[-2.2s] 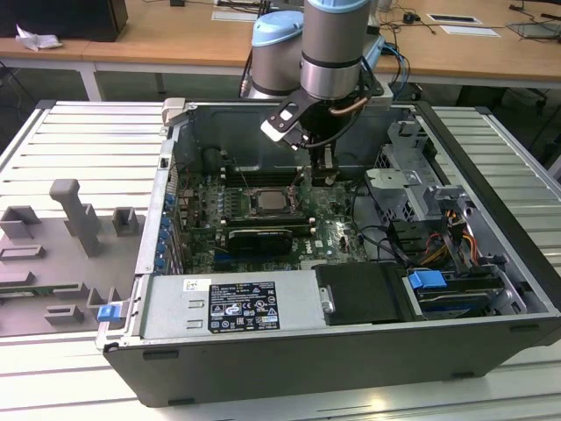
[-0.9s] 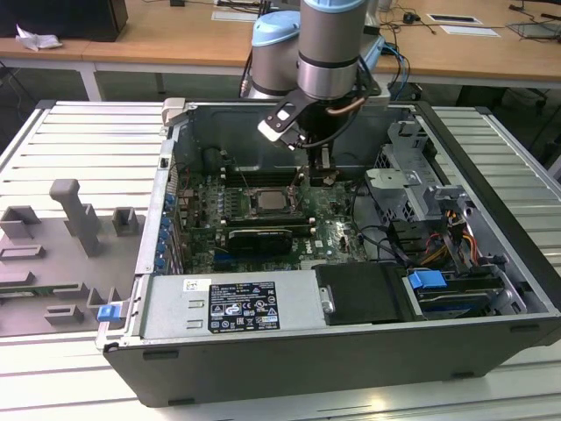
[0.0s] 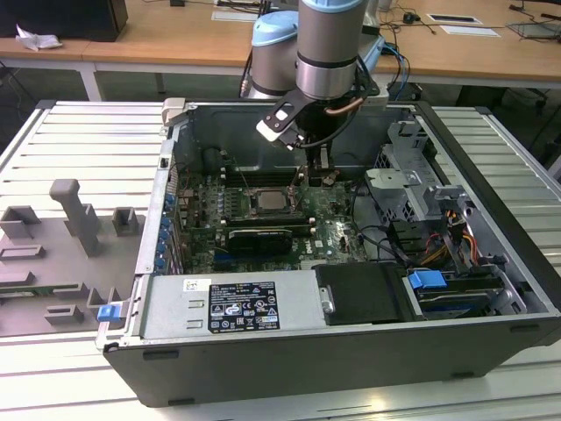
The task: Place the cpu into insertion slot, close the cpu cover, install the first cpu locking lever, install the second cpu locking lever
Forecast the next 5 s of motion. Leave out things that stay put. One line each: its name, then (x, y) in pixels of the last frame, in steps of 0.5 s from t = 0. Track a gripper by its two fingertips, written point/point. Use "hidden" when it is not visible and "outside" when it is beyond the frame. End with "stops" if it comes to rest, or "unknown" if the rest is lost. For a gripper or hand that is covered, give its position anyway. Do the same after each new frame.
metal CPU socket cover: (296, 186) (296, 186) (295, 186) (295, 186) (293, 186) (289, 188) (272, 200) stops
gripper: (314, 189)/(314, 189) (313, 189)/(313, 189) (313, 189)/(313, 189) (312, 189)/(312, 189) (311, 188)/(311, 187) (304, 187)/(304, 187) (294, 188)/(294, 188) (287, 188)/(287, 188) (281, 189)/(281, 188) (276, 190)/(276, 189) (271, 191)/(271, 190)

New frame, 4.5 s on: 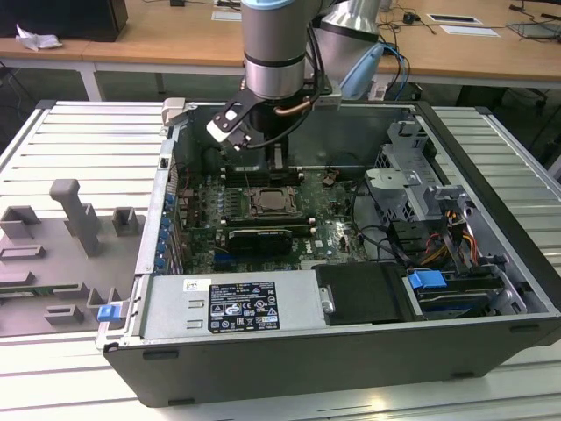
gripper: (276, 190)/(276, 189) (271, 191)/(271, 190) (270, 191)/(270, 191) (269, 191)/(269, 191) (269, 190)/(269, 190) (269, 188)/(269, 187) (269, 184)/(269, 183) (270, 179)/(270, 179) stops

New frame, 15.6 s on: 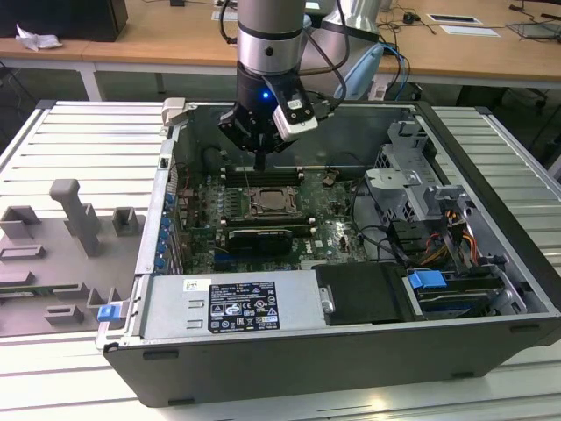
gripper: (260, 172)/(259, 172) (257, 173)/(257, 173) (256, 173)/(256, 173) (251, 173)/(250, 173) (246, 173)/(246, 173) (241, 175)/(241, 175) (238, 175)/(237, 175) (235, 171)/(235, 171) stops

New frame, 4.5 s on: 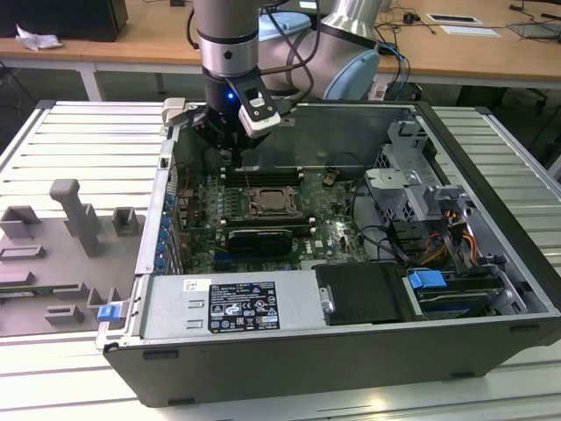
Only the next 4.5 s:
metal CPU locking lever: (245, 175) (247, 175) (248, 175) (250, 175) (257, 175) (264, 179) stops
gripper: (236, 169)/(236, 169) (238, 169)/(237, 169) (240, 169)/(240, 169) (245, 169)/(244, 169) (248, 169)/(247, 169) (250, 169)/(250, 169) (252, 169)/(251, 169) (254, 171)/(254, 171) (256, 174)/(255, 174) (264, 177)/(264, 177)

